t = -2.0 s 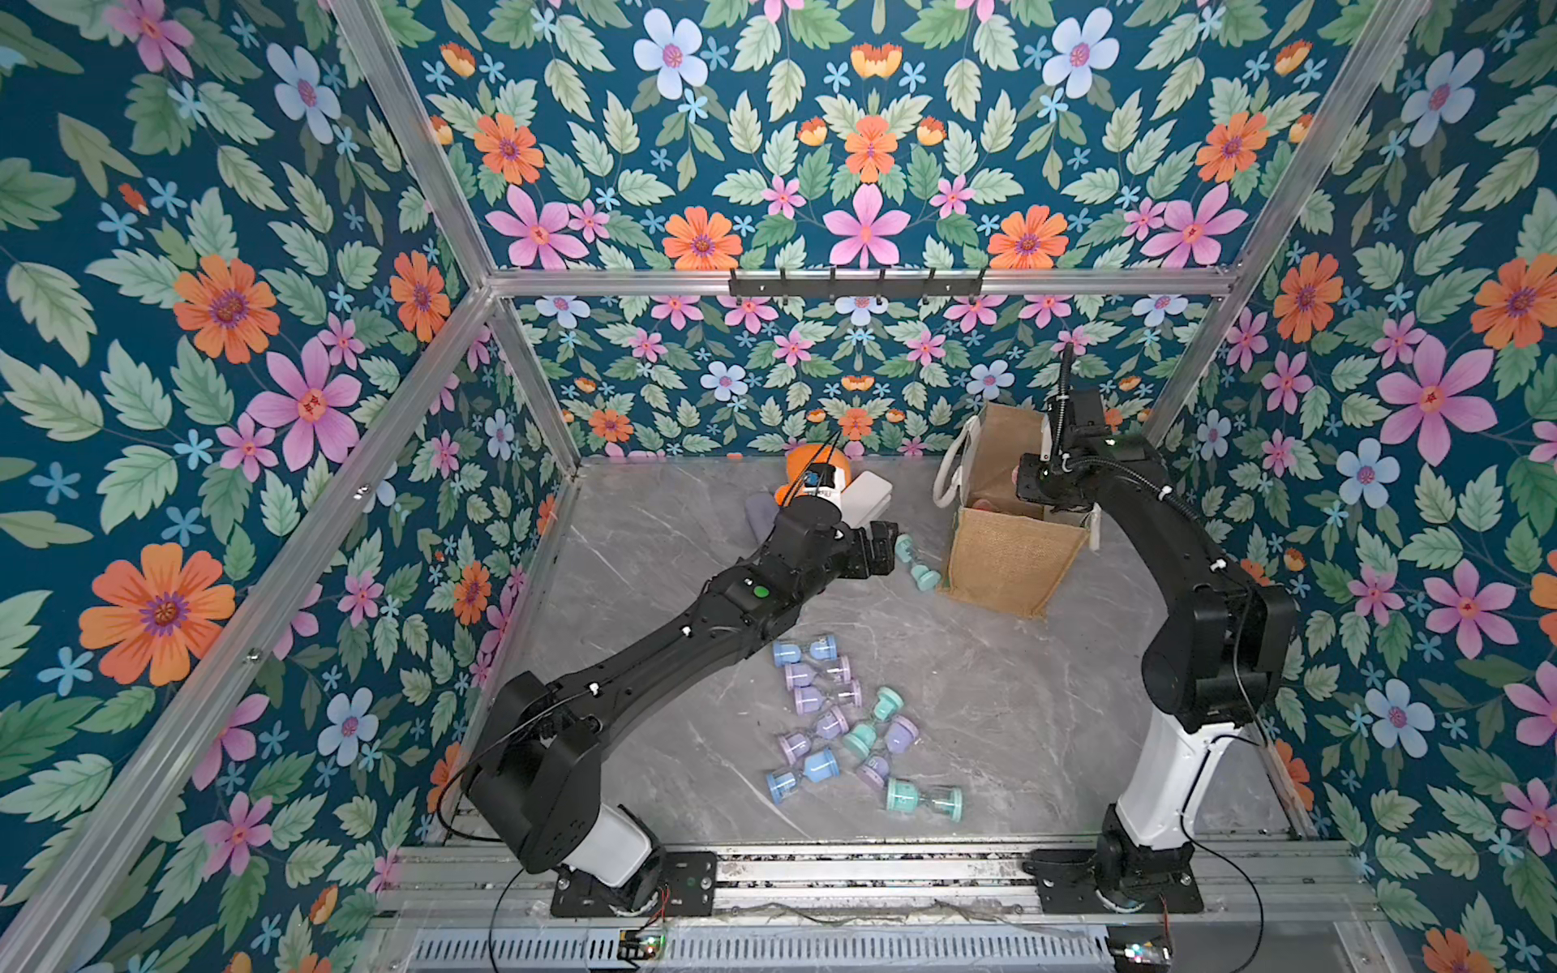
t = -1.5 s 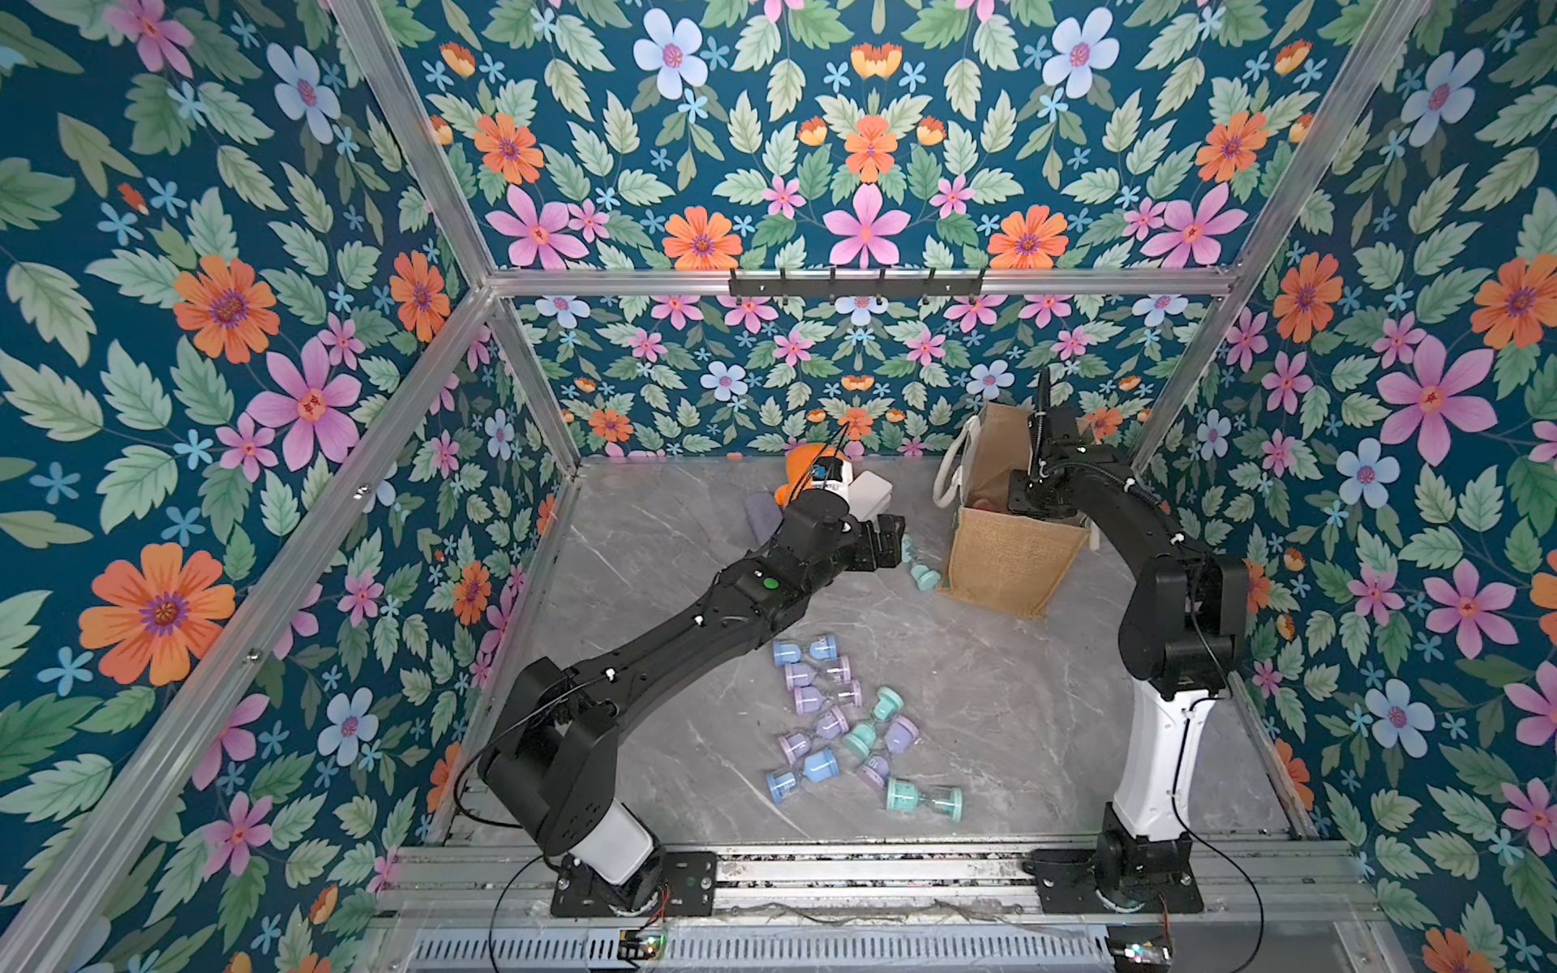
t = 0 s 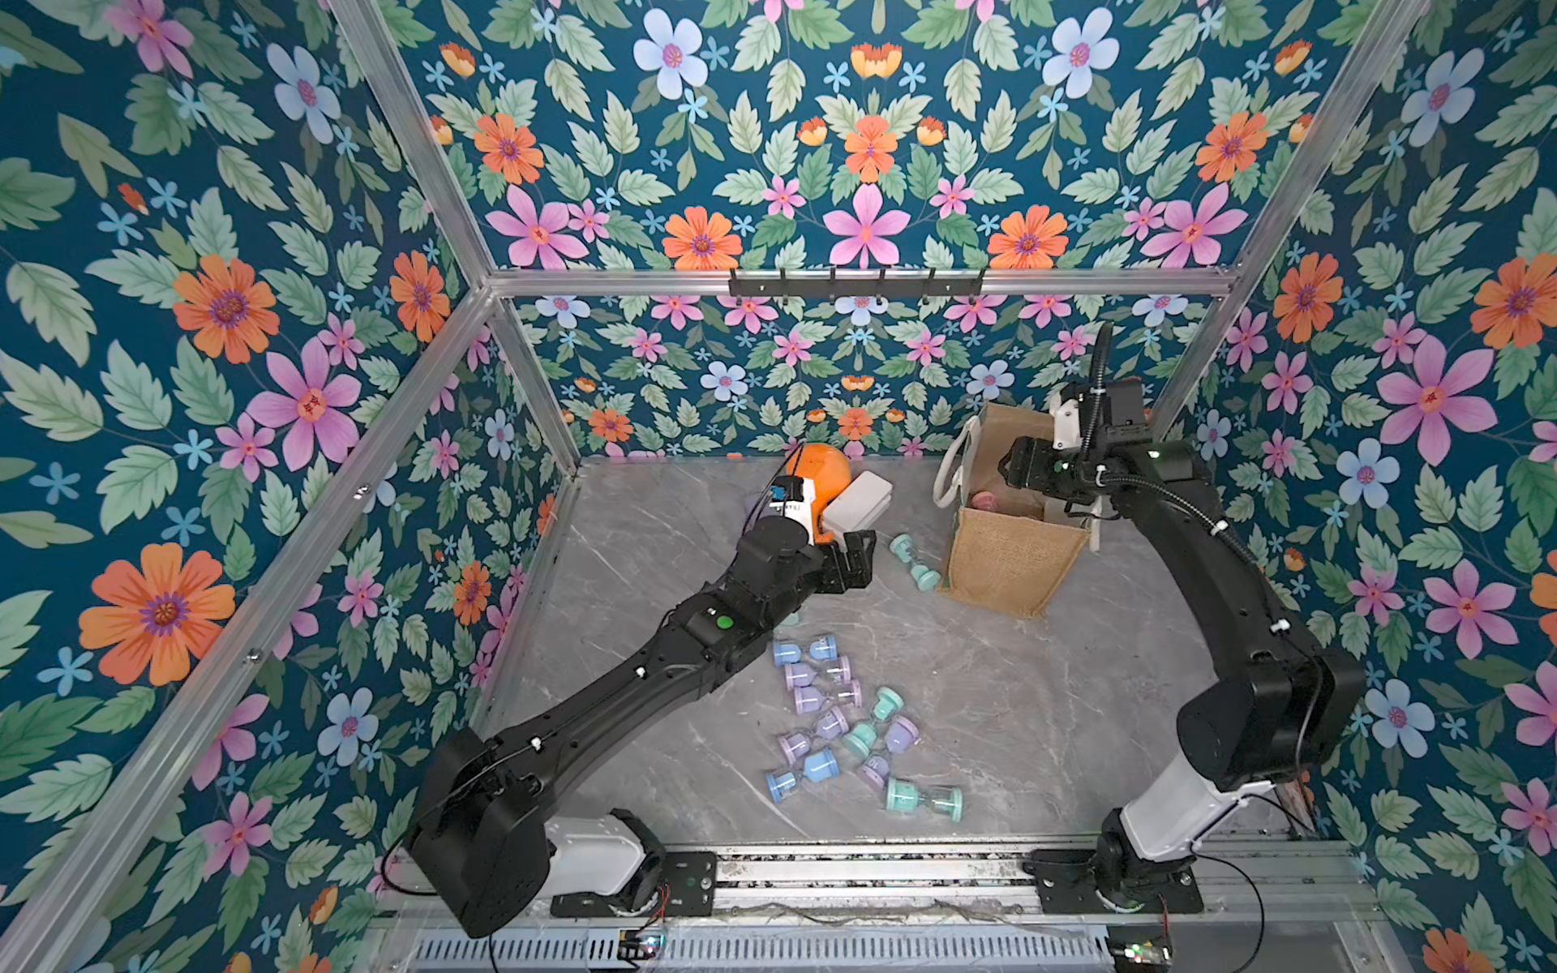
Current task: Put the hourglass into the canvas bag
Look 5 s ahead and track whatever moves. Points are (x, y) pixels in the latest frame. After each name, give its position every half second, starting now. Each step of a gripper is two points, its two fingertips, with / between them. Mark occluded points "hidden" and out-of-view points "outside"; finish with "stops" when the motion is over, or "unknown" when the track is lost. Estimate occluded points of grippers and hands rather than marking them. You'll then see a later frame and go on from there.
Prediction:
purple hourglass: (888, 752) (888, 752) (888, 752) (888, 752) (888, 752) (887, 751) (887, 749) (888, 731) (907, 668) (946, 579) (987, 522)
robot's left gripper: (814, 536)/(873, 534) (782, 573)/(842, 572) (751, 615)/(813, 615) (743, 629)/(805, 630) (744, 636)/(806, 636) (744, 638)/(806, 638) (744, 638)/(805, 638) (743, 636)/(805, 636) (749, 621)/(811, 620) (781, 573)/(841, 573) (820, 536)/(880, 537)
robot's right gripper: (1001, 465)/(1045, 476) (937, 544)/(987, 543) (886, 674)/(936, 672) (875, 747)/(919, 751) (882, 736)/(920, 747) (877, 728)/(911, 738) (878, 722)/(905, 729) (879, 707)/(904, 715) (896, 644)/(921, 652) (942, 536)/(967, 544) (1010, 452)/(1033, 464)

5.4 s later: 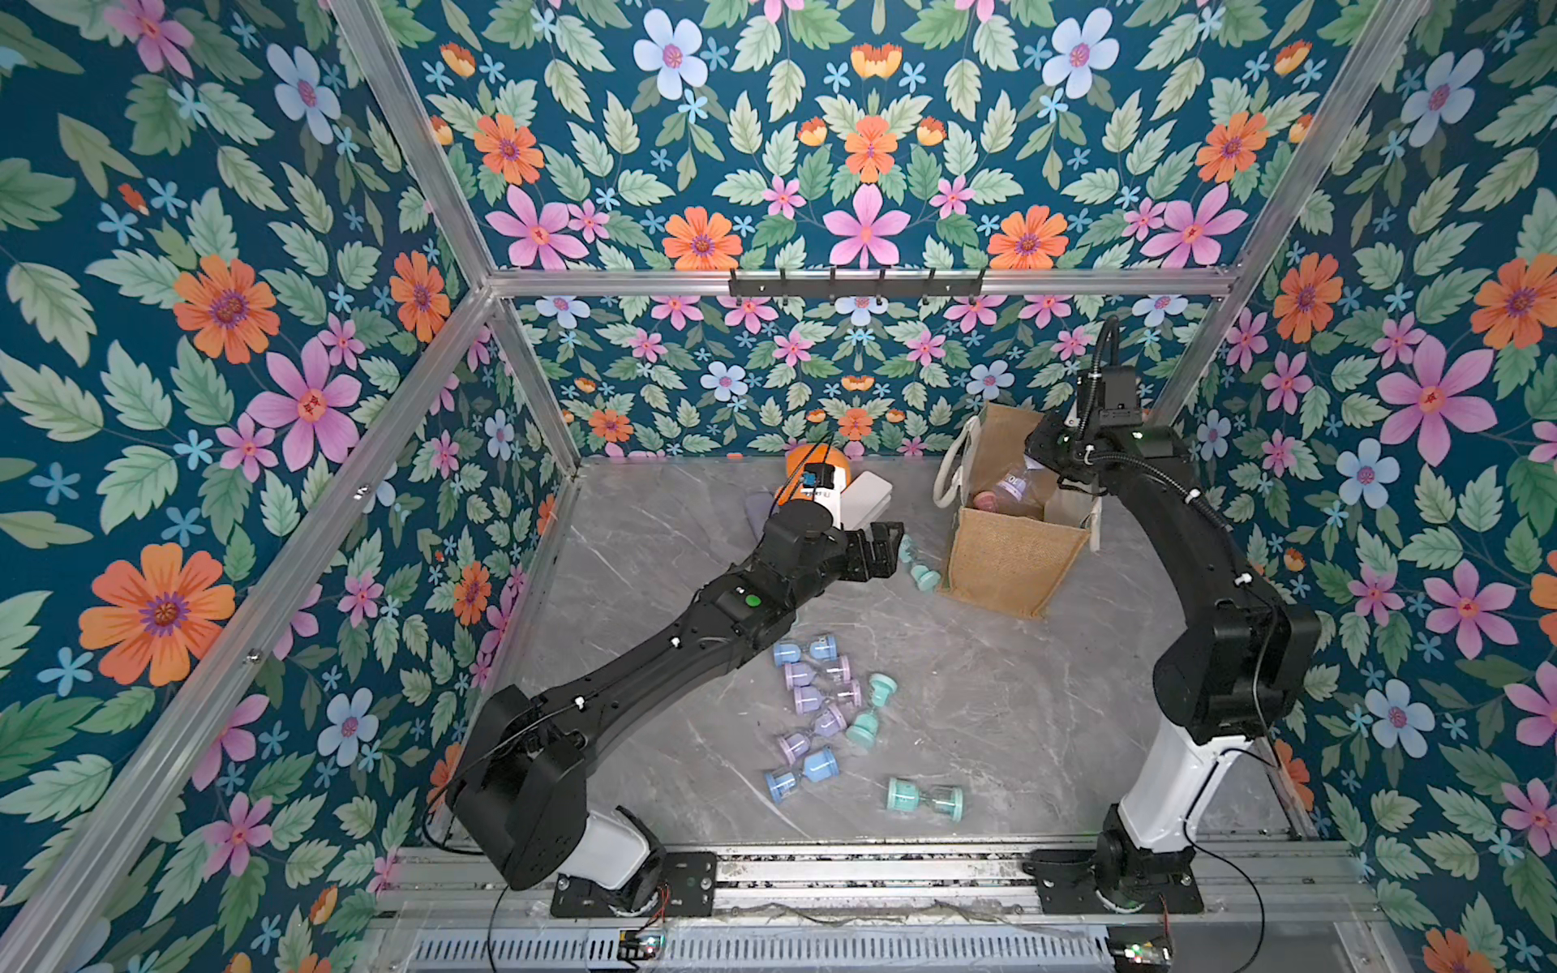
robot's left gripper: (843, 525)/(901, 526) (856, 519)/(914, 522) (854, 519)/(912, 522) (850, 519)/(908, 522) (819, 547)/(878, 550) (778, 610)/(837, 613) (763, 650)/(822, 653) (754, 657)/(813, 659) stops
robot's right gripper: (1030, 439)/(1051, 451) (1005, 469)/(1025, 479) (1001, 493)/(1022, 503) (1006, 458)/(1042, 476) (982, 448)/(1024, 462) (916, 616)/(961, 601) (897, 768)/(934, 735) (882, 815)/(913, 777) (884, 816)/(912, 780) (888, 810)/(910, 780) (890, 799)/(907, 776)

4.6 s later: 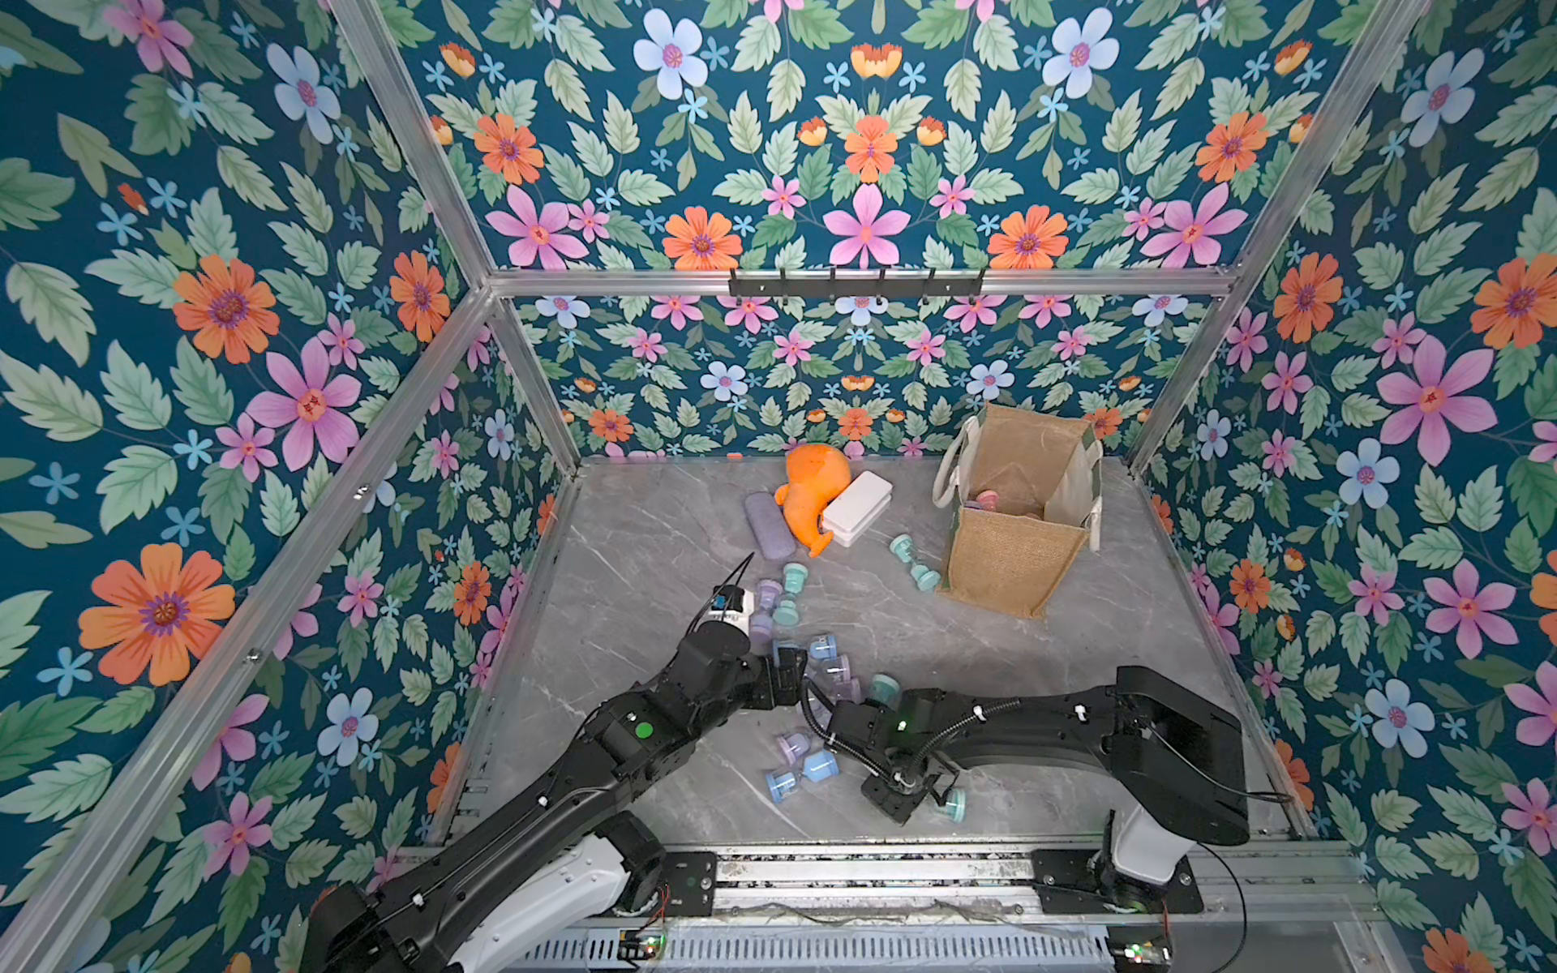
teal hourglass: (929, 798) (934, 800) (937, 771) (953, 684) (983, 583) (1013, 483) (1010, 481) (1012, 492) (1015, 498) stops
robot's left gripper: (747, 655)/(808, 657) (748, 652)/(808, 654) (750, 645)/(811, 647) (771, 602)/(833, 606) (816, 566)/(875, 570) (853, 550)/(912, 554) (859, 548)/(918, 552) (853, 550)/(912, 554) (849, 545)/(909, 549) (821, 546)/(884, 549) (780, 572)/(843, 571)
robot's right gripper: (888, 809)/(908, 782) (890, 796)/(907, 774) (893, 751)/(912, 734) (899, 637)/(922, 628) (952, 506)/(977, 506) (1008, 431)/(1031, 438) (998, 455)/(1018, 462) (999, 486)/(1019, 494) (1000, 469)/(1034, 482) (989, 425)/(1030, 440) (899, 524)/(946, 519)

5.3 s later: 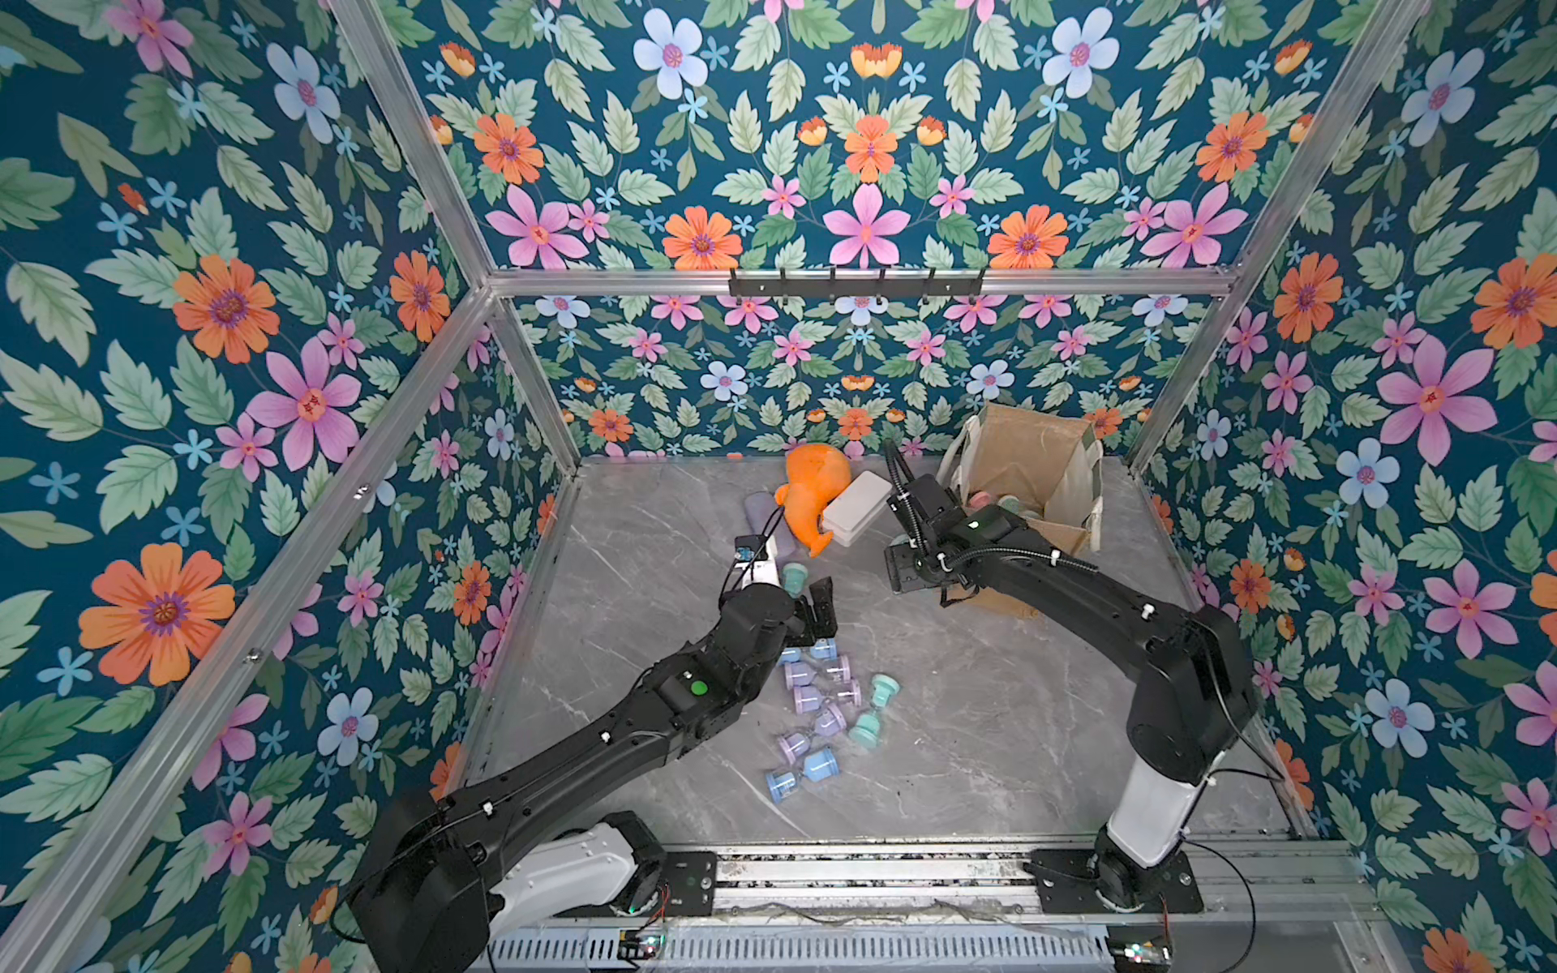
teal hourglass: (915, 562) (912, 562) (908, 562) (905, 562) (905, 562) (905, 558) (907, 526) (941, 489) (1005, 454) (1015, 472) hidden
robot's left gripper: (766, 586)/(829, 582) (775, 589)/(837, 584) (777, 588)/(839, 583) (777, 588)/(838, 582) (777, 586)/(838, 580) (775, 585)/(837, 579) (775, 575)/(838, 569) (800, 546)/(864, 545) (830, 533)/(893, 537) (847, 529)/(909, 534) (845, 531)/(906, 535)
robot's right gripper: (896, 572)/(940, 564) (897, 572)/(938, 563) (899, 584)/(937, 576) (896, 584)/(926, 578) (899, 589)/(925, 584) (900, 589)/(922, 584) (899, 555)/(922, 552) (927, 494)/(951, 493) (1009, 454)/(1033, 458) (1005, 474)/(1026, 478) (1001, 491)/(1020, 496)

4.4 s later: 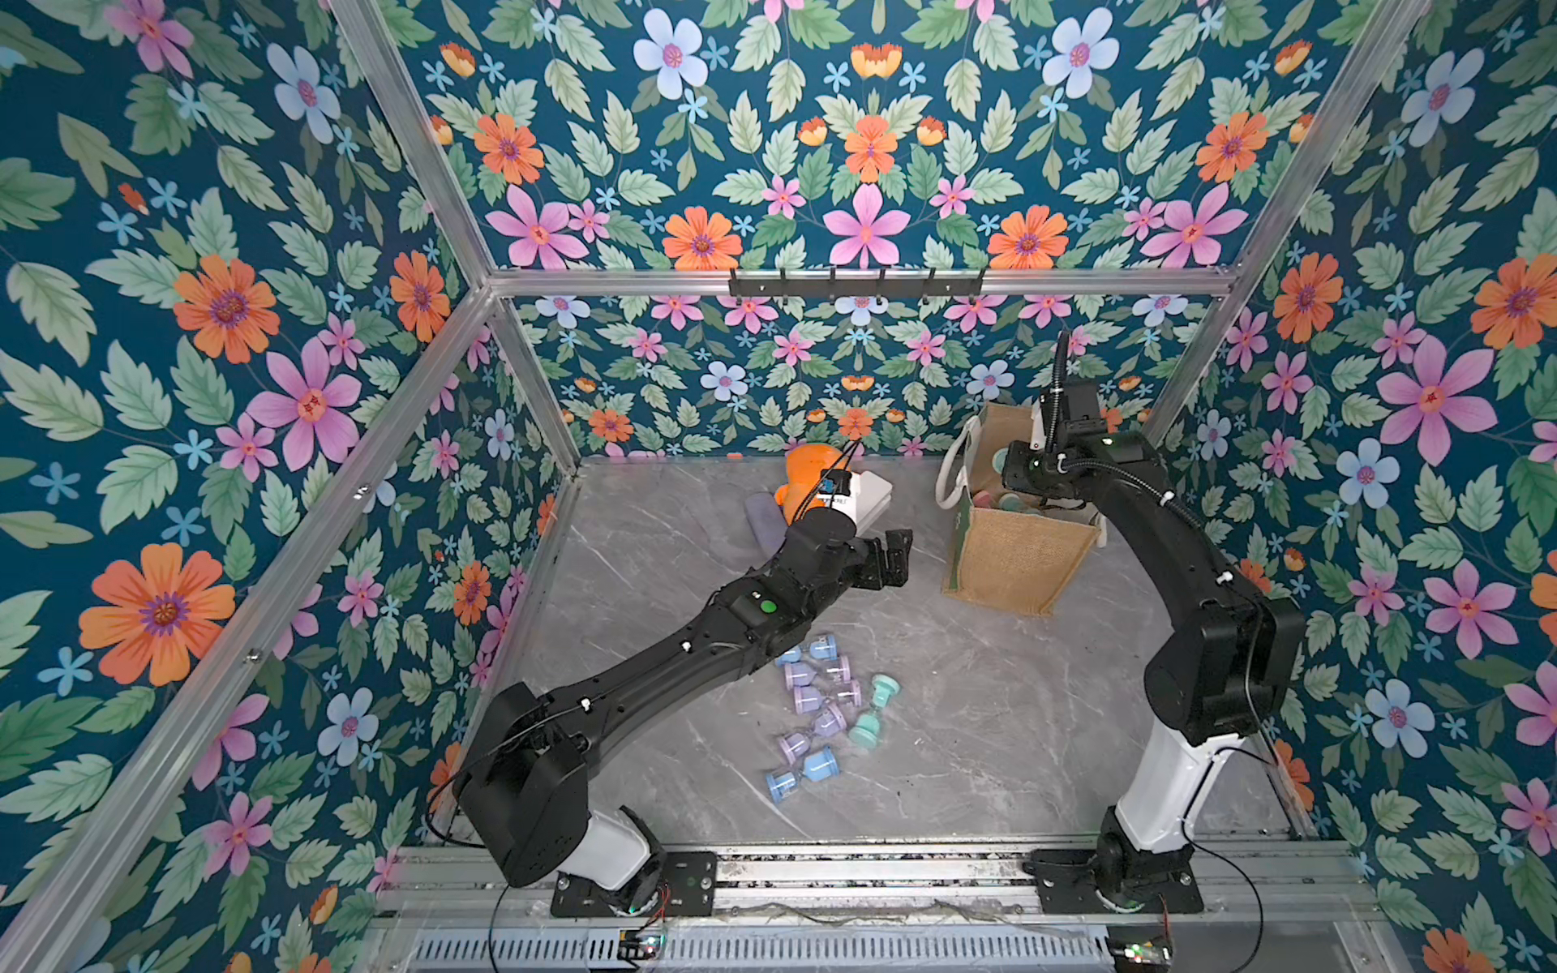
teal hourglass: (1015, 472) hidden hidden (1000, 504) hidden (1000, 504) stops
robot's left gripper: (847, 529)/(909, 533) (846, 530)/(908, 535) (841, 530)/(903, 533) (841, 526)/(903, 528) (817, 542)/(880, 545) (771, 583)/(836, 587) (747, 620)/(811, 622) stops
robot's right gripper: (1006, 472)/(1028, 476) (1003, 487)/(1023, 491) (995, 502)/(1019, 508) (997, 469)/(1036, 479) (981, 441)/(1026, 452) (910, 561)/(960, 558) (874, 679)/(923, 674) (852, 717)/(901, 716) (854, 734)/(903, 732) (873, 745)/(914, 742) (876, 749)/(908, 746)

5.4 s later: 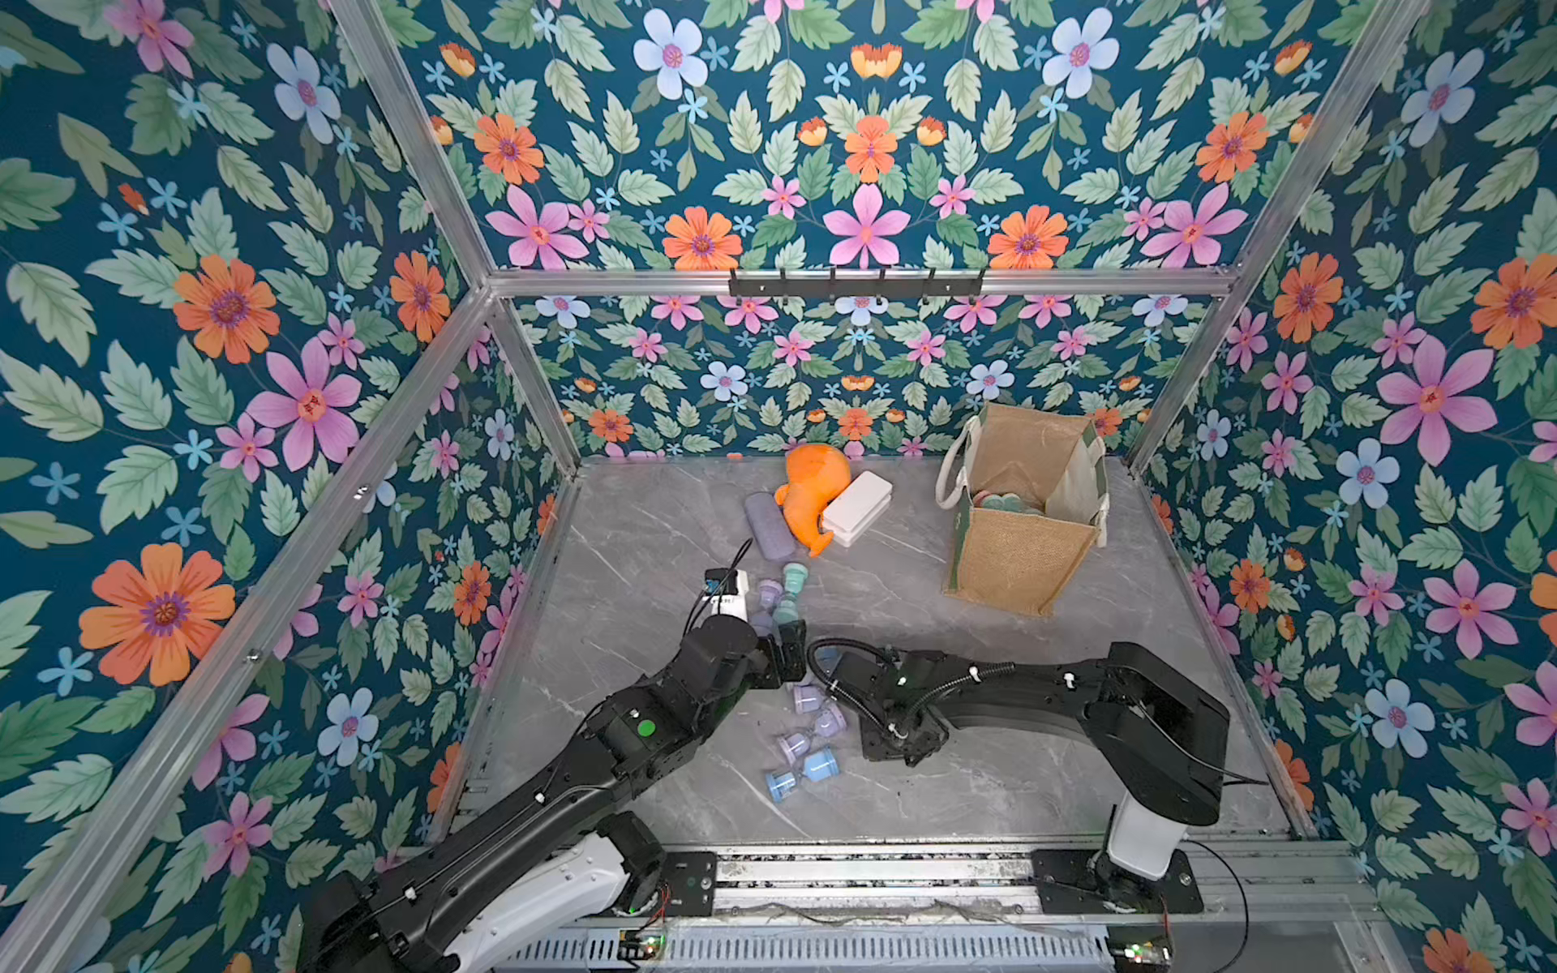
teal hourglass: hidden hidden (934, 572) (975, 515) (1015, 455) (1021, 455) hidden hidden (1007, 494) stops
robot's left gripper: (741, 627)/(804, 626) (744, 619)/(808, 618) (760, 597)/(824, 598) (796, 557)/(859, 558) (825, 536)/(887, 539) (842, 527)/(903, 529) (848, 524)/(909, 528) (845, 523)/(907, 527) (836, 529)/(897, 532) (780, 558)/(845, 559) (718, 602)/(786, 597)
robot's right gripper: (879, 747)/(904, 744) (882, 719)/(906, 719) (904, 649)/(928, 650) (954, 541)/(978, 543) (1004, 479)/(1028, 485) (1003, 475)/(1024, 482) (996, 504)/(1016, 510) (993, 510)/(1021, 519) (997, 453)/(1038, 467) (933, 488)/(982, 487) (854, 644)/(892, 612)

